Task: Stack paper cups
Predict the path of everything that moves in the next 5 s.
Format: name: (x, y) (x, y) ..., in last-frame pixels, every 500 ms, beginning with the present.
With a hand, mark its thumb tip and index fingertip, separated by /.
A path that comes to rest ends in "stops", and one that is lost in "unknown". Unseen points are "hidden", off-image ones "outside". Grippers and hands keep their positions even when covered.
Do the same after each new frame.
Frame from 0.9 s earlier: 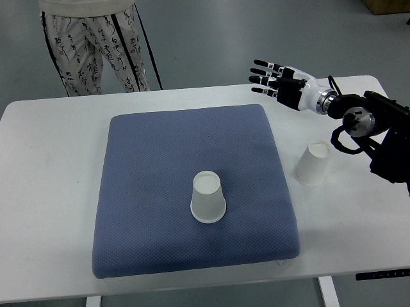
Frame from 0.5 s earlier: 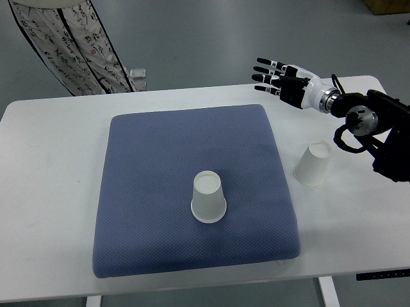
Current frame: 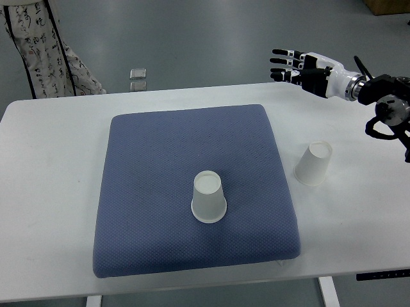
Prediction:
white paper cup: (313, 164) (313, 164) (313, 164) (313, 164) (313, 164) (313, 164) (310, 156) (298, 130) (240, 147) (205, 161) (210, 169)
white and black robot hand: (290, 77)/(272, 52) (312, 105)/(290, 75) (329, 130)/(304, 96) (332, 142)/(301, 109) (333, 160)/(300, 130) (326, 170)/(298, 142) (318, 161)/(299, 144) (307, 134)/(285, 118) (254, 151)/(225, 138) (221, 164)/(187, 153) (226, 172)/(192, 162)

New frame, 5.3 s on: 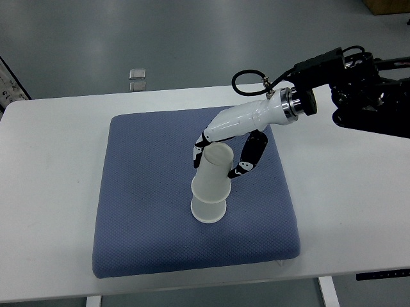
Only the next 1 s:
white paper cup: (213, 173) (209, 189) (208, 195)
white and black robot hand: (229, 177)/(195, 167) (234, 168)/(185, 143) (250, 105)/(222, 73)

